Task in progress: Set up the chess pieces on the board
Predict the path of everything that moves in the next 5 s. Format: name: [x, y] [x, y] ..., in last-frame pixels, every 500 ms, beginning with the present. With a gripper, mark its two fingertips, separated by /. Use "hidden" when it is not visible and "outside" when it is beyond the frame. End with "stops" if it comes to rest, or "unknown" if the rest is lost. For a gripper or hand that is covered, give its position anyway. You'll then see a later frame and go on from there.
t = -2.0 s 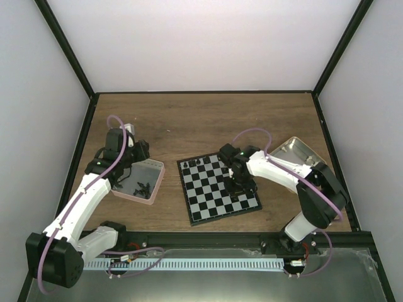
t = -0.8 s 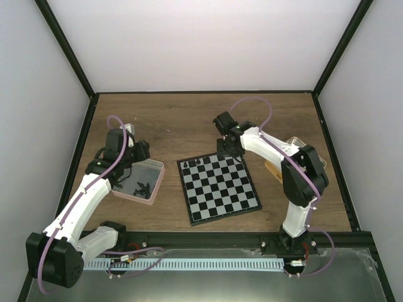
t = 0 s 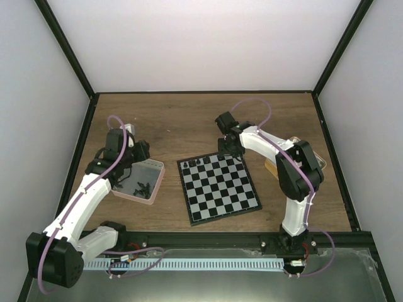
black pawn: [140, 185] [140, 185] [140, 185] [140, 185] [140, 185] [140, 185] hidden hidden hidden [162, 142] [174, 147]
robot's left gripper: [136, 148]/[149, 145] [136, 148]/[149, 144] [136, 148]/[149, 144] [136, 148]/[149, 144] [136, 150]/[151, 146] [137, 176]/[148, 171] [139, 187]/[146, 183] [140, 183]/[144, 180] [142, 174]/[145, 172] [154, 145]/[157, 142] [175, 144]/[176, 140]
robot's right gripper: [227, 152]/[229, 152] [227, 152]/[230, 152] [227, 153]/[230, 153] [228, 153]/[230, 153] [225, 146]/[233, 146] [225, 141]/[233, 141] [225, 144]/[234, 144] [225, 144]/[234, 144] [222, 145]/[230, 145] [193, 154]/[202, 153] [177, 151]/[186, 151]

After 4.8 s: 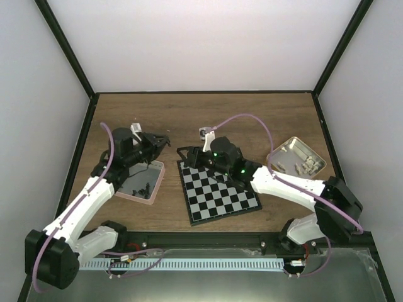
black pawn: [169, 143] [184, 155] [185, 155] [186, 156] [187, 156] [194, 151] [195, 153] [195, 154] [195, 154] [191, 152] hidden
robot's left gripper: [167, 140]/[168, 137] [184, 149]/[185, 146] [185, 152]/[186, 149] [185, 153]/[186, 149] [185, 154]/[186, 149] [187, 160]/[193, 147] [188, 146]/[191, 145] [191, 151]/[192, 150] [192, 153]/[193, 153] [191, 151]/[192, 151] [185, 146]/[185, 146]
robot's right gripper: [178, 150]/[187, 150] [182, 156]/[190, 157] [185, 156]/[189, 157] [185, 156]/[189, 157] [184, 156]/[186, 156] [192, 154]/[193, 153] [198, 158]/[199, 157] [198, 158]/[199, 157] [197, 159]/[198, 158] [198, 158]/[198, 157] [210, 154]/[211, 153]

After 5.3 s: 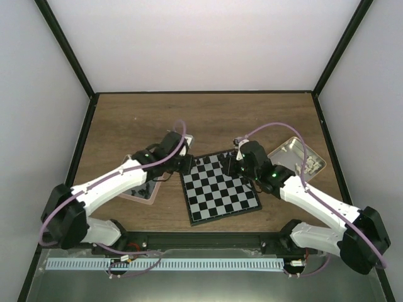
robot's left gripper: [191, 162]/[193, 162] [183, 173]/[185, 173] [186, 171]/[187, 171] [180, 171]/[188, 172] [190, 160]/[204, 160] [197, 160]/[202, 157] [201, 157]/[202, 156] [201, 155]/[201, 154] [201, 155]/[201, 154] [200, 155]/[202, 153] [160, 140]/[175, 135]
robot's right gripper: [222, 161]/[223, 161] [224, 168]/[225, 168] [221, 170]/[223, 170] [219, 172]/[221, 172] [204, 173]/[205, 173] [200, 163]/[200, 162] [199, 160]/[199, 159] [203, 160]/[205, 158] stops

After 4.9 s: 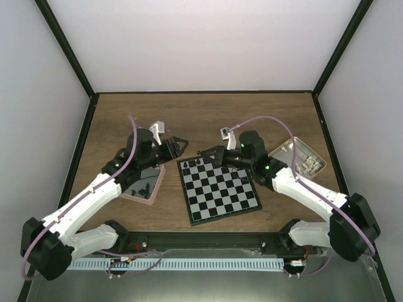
black pawn: [200, 152] hidden hidden [194, 169] stops
robot's left gripper: [178, 147]/[188, 142] [129, 136]/[149, 132] [125, 141]/[146, 136] [127, 141]/[148, 137] [129, 142]/[150, 138] [129, 142]/[150, 138] [129, 142]/[150, 138] [140, 166]/[152, 163] [139, 191]/[149, 186] [140, 189]/[145, 187] [142, 187]/[143, 187]
robot's right gripper: [202, 153]/[203, 154] [201, 167]/[202, 166] [198, 172]/[199, 172] [195, 170]/[197, 169] [194, 170]/[197, 170] [193, 169]/[195, 169] [190, 168]/[196, 167] [193, 159]/[201, 158] [197, 164]/[204, 164] stops

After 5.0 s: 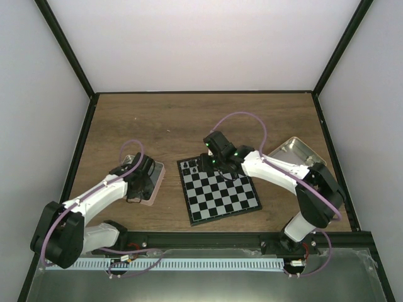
robot's left gripper: [142, 187]/[143, 187] [149, 166]/[150, 165] [188, 164]/[189, 164] [202, 168]/[203, 168] [199, 166]/[201, 167] [199, 166]/[201, 167] [199, 165]/[204, 167] [179, 162]/[186, 163] [144, 182]/[152, 180] [145, 185]/[152, 183] [146, 184]/[148, 183]
robot's right gripper: [199, 164]/[205, 164] [210, 156]/[217, 157] [232, 153]/[239, 155] [237, 155]/[245, 158] [238, 155]/[245, 159] [237, 156]/[245, 159] [237, 156]/[244, 159] [234, 155]/[242, 158] [231, 157]/[238, 160] stops

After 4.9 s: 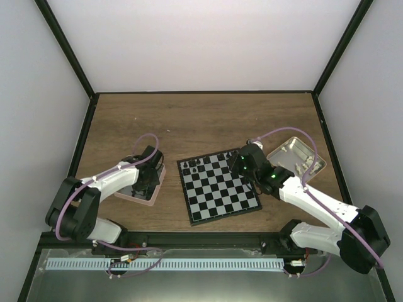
tall black chess piece: [148, 187] [147, 182] [163, 164] [175, 142] [178, 138] [178, 138] [177, 139] [201, 156] [219, 180] [224, 190] [224, 191]
robot's left gripper: [146, 184]/[149, 183] [145, 172]/[147, 171] [161, 152]/[163, 151] [170, 130]/[171, 129] [173, 128]/[174, 127] [174, 129]/[174, 127] [173, 130]/[173, 128] [161, 130]/[163, 129] [163, 127]/[165, 127] [166, 129]/[168, 129] [167, 129]/[169, 129]
robot's right gripper: [230, 158]/[237, 161] [225, 156]/[233, 159] [195, 163]/[203, 163] [186, 154]/[192, 153] [180, 146]/[184, 146] [180, 143]/[181, 144] [180, 144]/[181, 144] [200, 155]/[201, 156] [218, 181]/[220, 181] [224, 192]/[226, 192] [222, 187]/[230, 188]

